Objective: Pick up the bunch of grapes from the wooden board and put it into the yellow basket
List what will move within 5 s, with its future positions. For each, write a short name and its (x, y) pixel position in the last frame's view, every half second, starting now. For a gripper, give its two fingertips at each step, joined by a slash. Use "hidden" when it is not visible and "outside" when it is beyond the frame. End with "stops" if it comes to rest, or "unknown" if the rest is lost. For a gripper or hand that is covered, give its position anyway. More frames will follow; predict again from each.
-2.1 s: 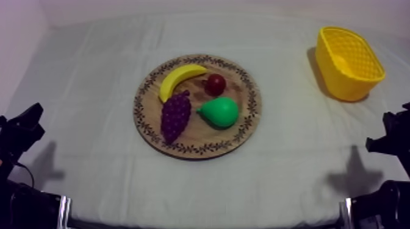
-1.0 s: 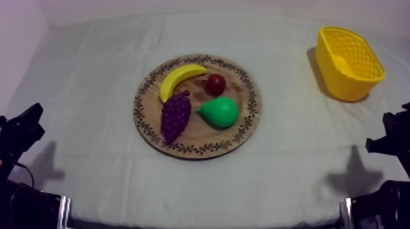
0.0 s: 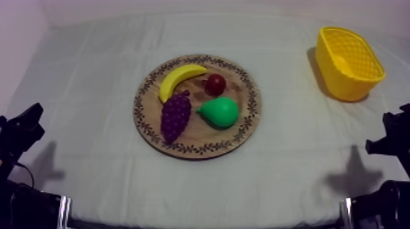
robot's right gripper: (390, 118)/(390, 118) (390, 109)/(390, 109) (383, 46)/(383, 46) outside outside outside (178, 47)/(178, 47) (173, 74)/(194, 67) (156, 88)/(207, 69) (158, 107)/(204, 91) (156, 120)/(198, 104)

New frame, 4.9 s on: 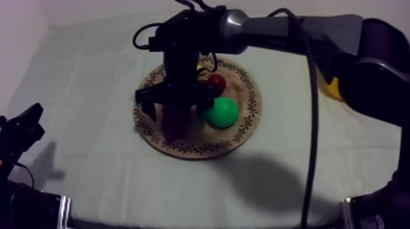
purple grape bunch: (176, 116) (176, 116) (181, 101) (225, 51) (284, 25) (346, 5) (352, 33) (350, 56) (349, 66) (350, 70) (350, 70)
robot's right gripper: (156, 117)/(199, 101) (161, 117)/(192, 105) (167, 104)/(195, 93) (205, 52)/(235, 43) (283, 0)/outside outside (352, 26)/(372, 24) (340, 53)/(361, 52) (337, 52)/(365, 51) (356, 41)/(385, 41) (380, 54)/(403, 55)

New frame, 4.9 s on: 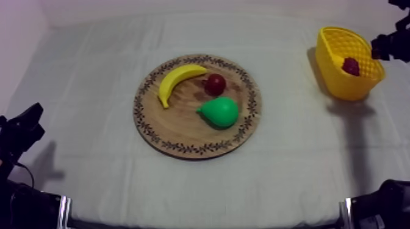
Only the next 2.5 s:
robot's right gripper: (375, 51)/(400, 52) (389, 77)/(409, 78) (388, 106)/(397, 105) (385, 116)/(386, 116) stops

